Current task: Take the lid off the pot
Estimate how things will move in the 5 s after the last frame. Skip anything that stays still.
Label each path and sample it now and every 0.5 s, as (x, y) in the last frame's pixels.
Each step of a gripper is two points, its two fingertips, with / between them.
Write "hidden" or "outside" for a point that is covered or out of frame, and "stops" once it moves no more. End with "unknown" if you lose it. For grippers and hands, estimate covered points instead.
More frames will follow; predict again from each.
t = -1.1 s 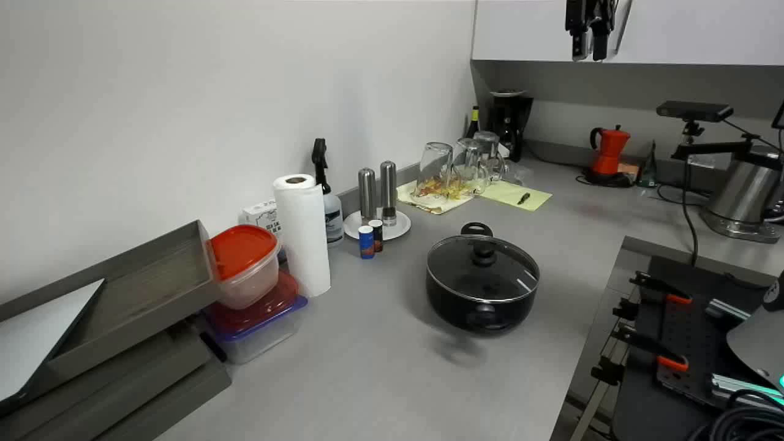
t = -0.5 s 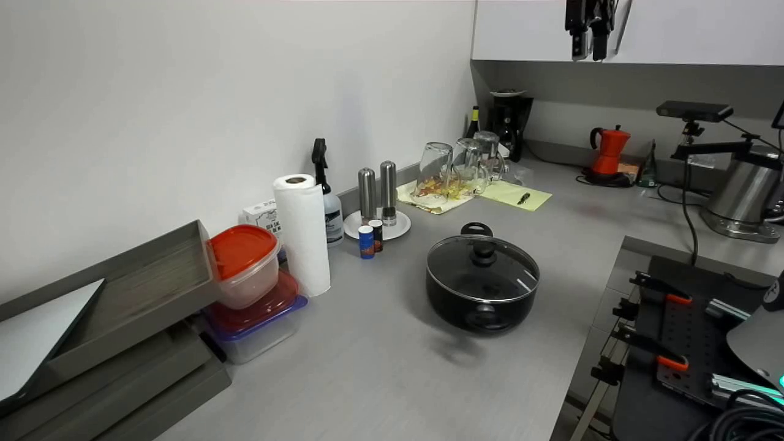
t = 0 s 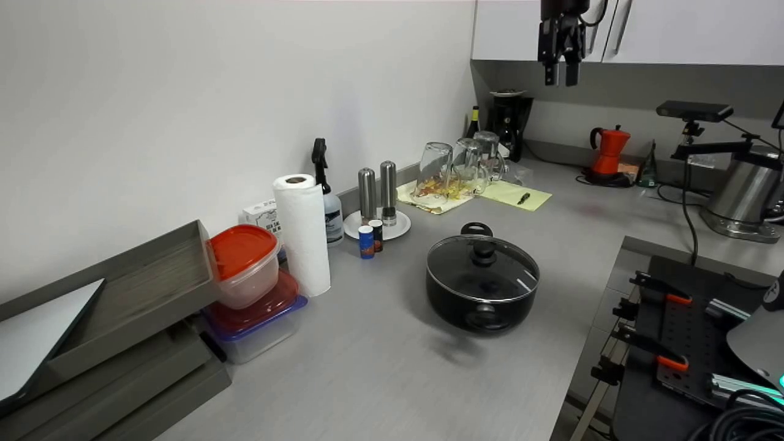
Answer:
glass pot lid: (483, 266) (483, 266) (483, 266) (483, 266) (483, 266) (483, 266) (483, 266) (483, 266) (482, 262) (480, 233) (493, 211)
gripper: (572, 85)/(553, 89) (537, 127)/(517, 135) (514, 166)/(493, 178) (501, 194)/(480, 208) (498, 215)/(477, 231) (497, 230)/(477, 247) (494, 239)/(474, 256) (487, 246)/(475, 255) (486, 244)/(475, 253) (483, 212)/(472, 219) (498, 193)/(486, 199)

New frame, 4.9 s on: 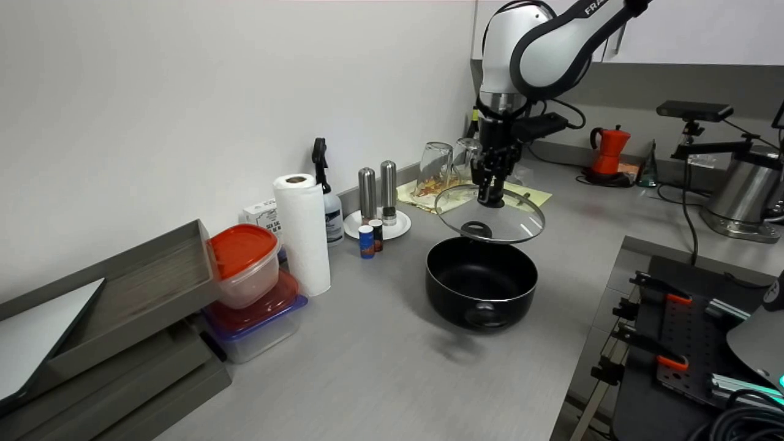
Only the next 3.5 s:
glass pot lid: (490, 212) (513, 204) (530, 208) (538, 223) (533, 240) (525, 251) stops
gripper: (495, 195)/(483, 201) (521, 187)/(506, 191) (540, 194)/(524, 196) (550, 211)/(534, 211) (542, 228)/(526, 228) (533, 240)/(517, 240) (531, 238)/(512, 238) (534, 232)/(506, 232)

